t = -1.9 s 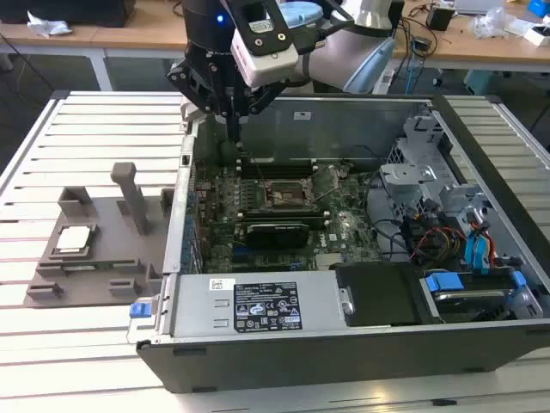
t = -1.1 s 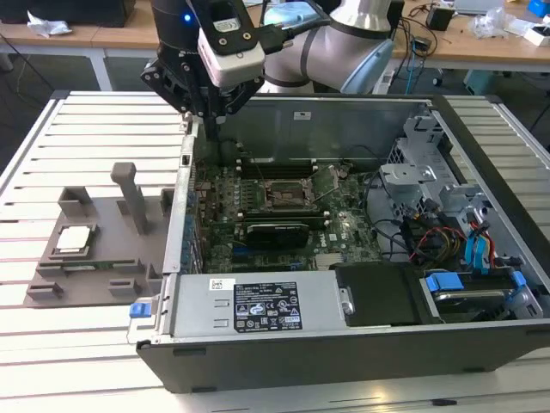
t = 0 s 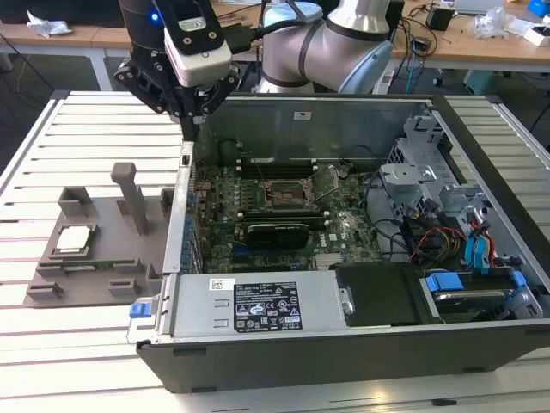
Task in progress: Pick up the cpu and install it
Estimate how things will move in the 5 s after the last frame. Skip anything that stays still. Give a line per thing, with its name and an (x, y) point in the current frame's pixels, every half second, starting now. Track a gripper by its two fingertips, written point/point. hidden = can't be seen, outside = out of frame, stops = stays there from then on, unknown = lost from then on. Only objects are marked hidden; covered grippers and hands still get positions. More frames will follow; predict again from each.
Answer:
gripper: (195, 141)/(195, 141) (187, 141)/(187, 141) (182, 141)/(181, 141) (172, 141)/(171, 141) (166, 141)/(165, 141) (158, 141)/(157, 141) (150, 141)/(150, 141) (141, 142)/(140, 142) (134, 142)/(134, 142) (129, 142)/(128, 142) (120, 142)/(120, 142)

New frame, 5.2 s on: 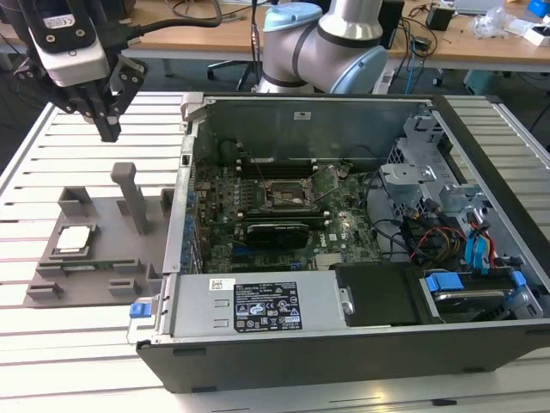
gripper: (117, 142)/(116, 142) (111, 142)/(110, 142) (105, 142)/(105, 142) (98, 142)/(98, 142) (90, 142)/(90, 142) (83, 142)/(82, 142) (76, 142)/(75, 142) (69, 142)/(68, 142) (63, 142)/(62, 142) (55, 143)/(55, 143) (48, 143)/(47, 143)

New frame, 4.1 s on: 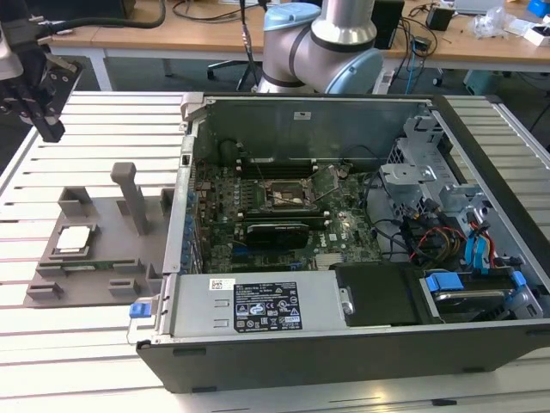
gripper: (61, 142)/(60, 142) (53, 143)/(53, 143) (46, 143)/(46, 143) (36, 143)/(36, 143) (27, 143)/(27, 143) (21, 143)/(20, 143) (8, 143)/(8, 143) (6, 143)/(6, 143) (6, 143)/(6, 143) (6, 143)/(6, 143) (17, 143)/outside

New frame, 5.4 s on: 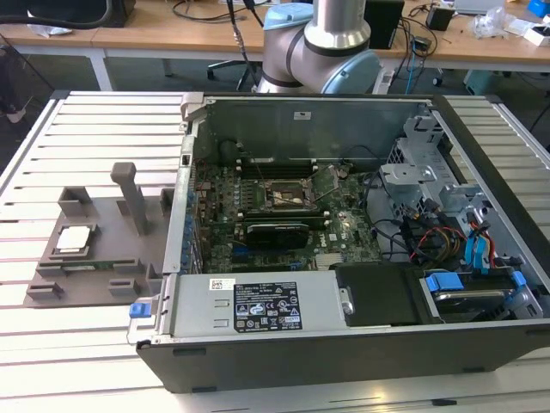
gripper: (26, 142)/outside (26, 145)/outside (29, 149)/outside (33, 154)/outside (37, 161)/outside (40, 166)/outside (42, 169)/outside (44, 172)/outside (46, 175)/(2, 173) (47, 177)/(3, 176) (49, 179)/(5, 178)

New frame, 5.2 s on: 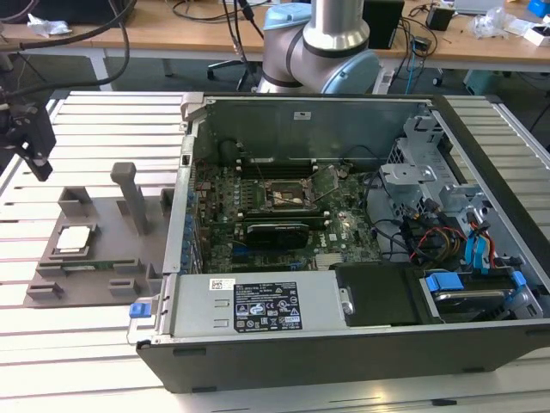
gripper: (49, 180)/(6, 179) (51, 183)/(8, 182) (53, 186)/(10, 185) (54, 188)/(12, 187) (56, 191)/(14, 190) (58, 193)/(16, 192) (59, 196)/(18, 195) (61, 199)/(20, 198) (62, 200)/(22, 200) stops

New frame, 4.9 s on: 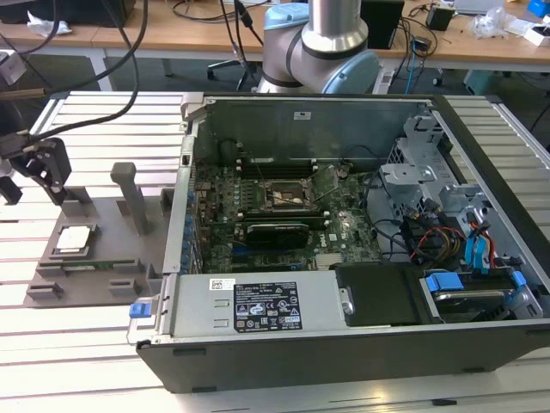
gripper: (64, 203)/(24, 203) (65, 205)/(26, 205) (66, 207)/(27, 206) (67, 209)/(28, 208) (69, 211)/(30, 210) (73, 214)/(34, 213) (75, 216)/(36, 216) (76, 217)/(37, 217) (77, 219)/(38, 218) stops

